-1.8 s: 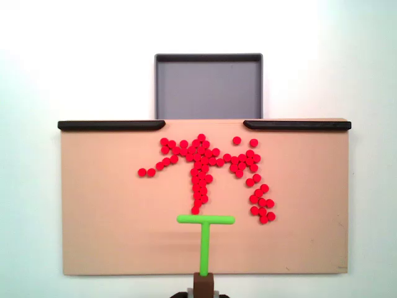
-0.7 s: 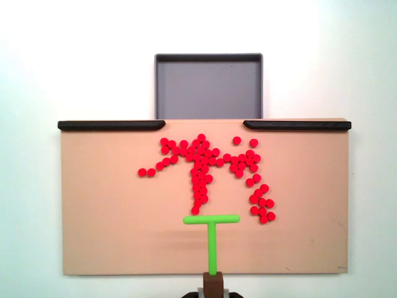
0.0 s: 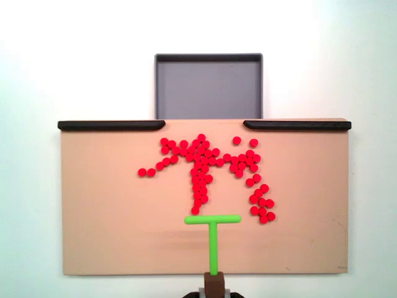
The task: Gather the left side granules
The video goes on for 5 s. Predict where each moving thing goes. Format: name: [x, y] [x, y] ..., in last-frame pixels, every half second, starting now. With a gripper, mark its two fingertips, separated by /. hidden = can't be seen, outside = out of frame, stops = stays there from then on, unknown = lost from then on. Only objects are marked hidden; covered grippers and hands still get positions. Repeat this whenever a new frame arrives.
green T-shaped pusher with brown handle: [213, 253] [211, 253] [203, 253] [190, 256] [163, 264] [150, 269] [125, 245] [100, 220] [82, 199] [90, 186] [99, 182]
black robot gripper: [197, 294]/[233, 294] [194, 294]/[230, 294] [187, 294]/[223, 294] [163, 295]/[200, 297] [123, 292]/[153, 297] [104, 275]/[120, 297] [82, 247]/[95, 273] [60, 219]/[70, 248] [44, 195]/[51, 226] [53, 181]/[60, 211] [63, 177]/[68, 206]

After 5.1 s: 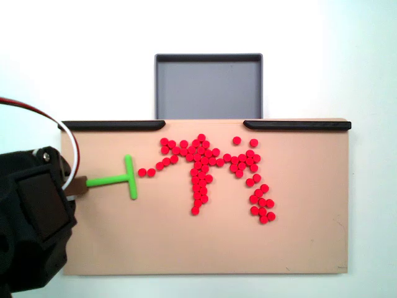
green T-shaped pusher with brown handle: [101, 182] [109, 180] [117, 178] [125, 175] [132, 173] [139, 170] [148, 168] [158, 166] [163, 165] [164, 171] [157, 197]
black robot gripper: [65, 176]/[70, 206] [72, 174]/[77, 203] [79, 171]/[84, 200] [86, 169]/[91, 198] [93, 166]/[98, 195] [101, 164]/[106, 193] [112, 161]/[115, 190] [123, 158]/[127, 187] [129, 157]/[132, 185] [131, 164]/[136, 193] [121, 204]/[138, 231]

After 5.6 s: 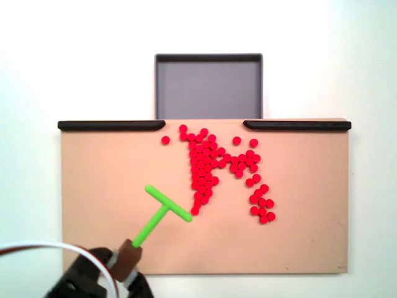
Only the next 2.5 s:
green T-shaped pusher with brown handle: [148, 230] [172, 237] [197, 245] [200, 248] [191, 250] [194, 250]
black robot gripper: [109, 252]/[140, 276] [141, 266]/[174, 282] [173, 279]/[207, 287] [179, 284]/[214, 289] [172, 286]/[207, 288] [176, 286]/[210, 288]

